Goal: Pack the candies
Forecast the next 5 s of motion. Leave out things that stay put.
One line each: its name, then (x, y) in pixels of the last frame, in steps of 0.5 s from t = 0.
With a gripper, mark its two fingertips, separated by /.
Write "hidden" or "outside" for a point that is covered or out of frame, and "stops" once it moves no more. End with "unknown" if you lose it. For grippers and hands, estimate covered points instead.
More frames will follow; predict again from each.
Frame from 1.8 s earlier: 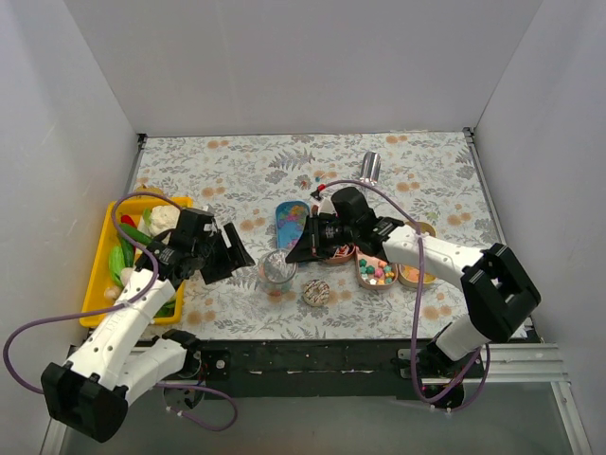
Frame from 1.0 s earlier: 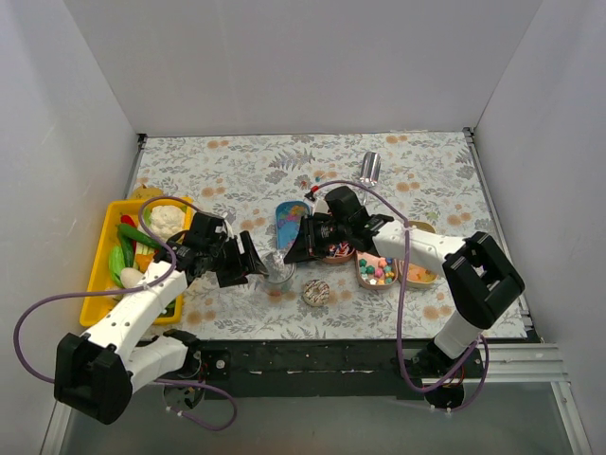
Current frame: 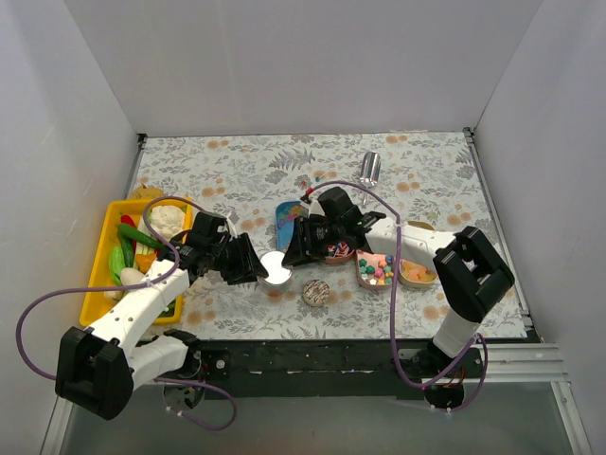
robot's left gripper: (256, 278)/(267, 273) (253, 279)/(265, 273) (250, 275)/(265, 269) (249, 273)/(258, 269) (250, 273)/(257, 270) (247, 271)/(256, 268) (247, 271)/(256, 267) (243, 271)/(259, 264) (233, 258)/(259, 252) (261, 263)/(290, 262) (248, 291)/(285, 290)
robot's right gripper: (282, 262)/(291, 263) (275, 255)/(285, 255) (281, 257)/(290, 256) (278, 257)/(287, 255) (275, 260)/(290, 254) (279, 262)/(288, 258) (280, 264)/(289, 259) (280, 261)/(290, 257) (289, 248)/(302, 244) (300, 246)/(312, 243) (302, 245)/(314, 242)

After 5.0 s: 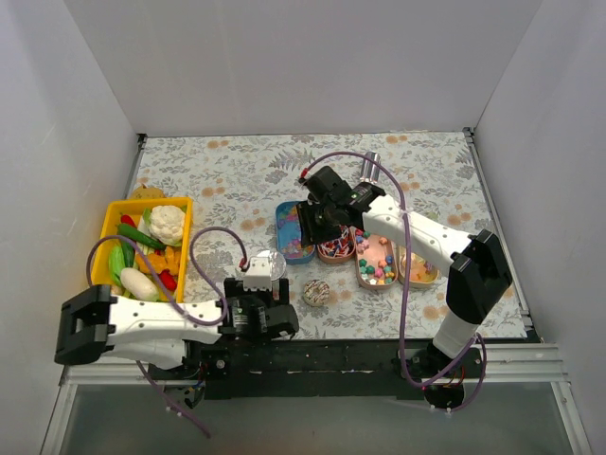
robot's left gripper: (244, 292)/(281, 292) (234, 299)/(267, 298) (251, 286)/(283, 288) (262, 272)/(294, 281) (261, 270)/(293, 278) (261, 265)/(294, 271) (264, 268)/(294, 275) (265, 267)/(295, 275) (266, 267)/(296, 273) stops
robot's right gripper: (303, 245)/(314, 242) (306, 247)/(317, 244) (309, 249)/(320, 246) (301, 245)/(310, 242) (288, 253)/(298, 250) (288, 254)/(297, 252) (284, 249)/(292, 246) (280, 249)/(281, 249) (291, 257)/(291, 257) (286, 229)/(294, 225) (282, 248)/(289, 244)

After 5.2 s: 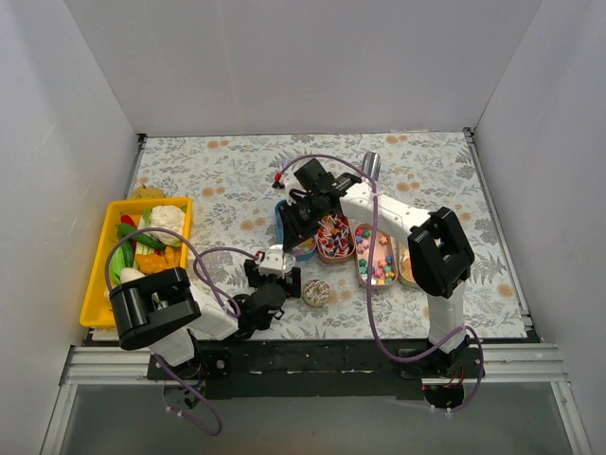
robot's right gripper: (284, 250)/(287, 248) (295, 257)/(295, 256) (282, 230)/(289, 225) (278, 249)/(281, 247) (288, 251)/(288, 251) (294, 259)/(297, 256) (280, 249)/(287, 244) (287, 251)/(287, 251) (297, 270)/(297, 270) (281, 242)/(287, 237) (288, 253)/(288, 252)

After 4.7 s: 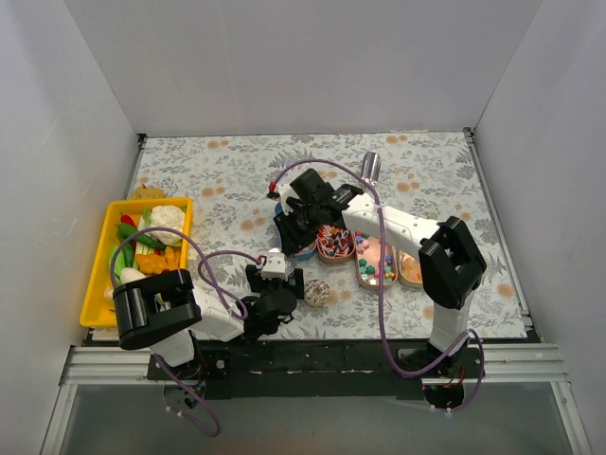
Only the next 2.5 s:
robot's left gripper: (267, 270)/(298, 272) (267, 270)/(298, 272) (266, 272)/(300, 276) (265, 271)/(298, 278) (255, 240)/(291, 244) (238, 212)/(271, 209)
robot's right gripper: (283, 255)/(288, 251) (291, 254)/(291, 254) (297, 270)/(302, 266) (295, 248)/(314, 238) (332, 239)/(360, 233) (366, 232)/(396, 234)

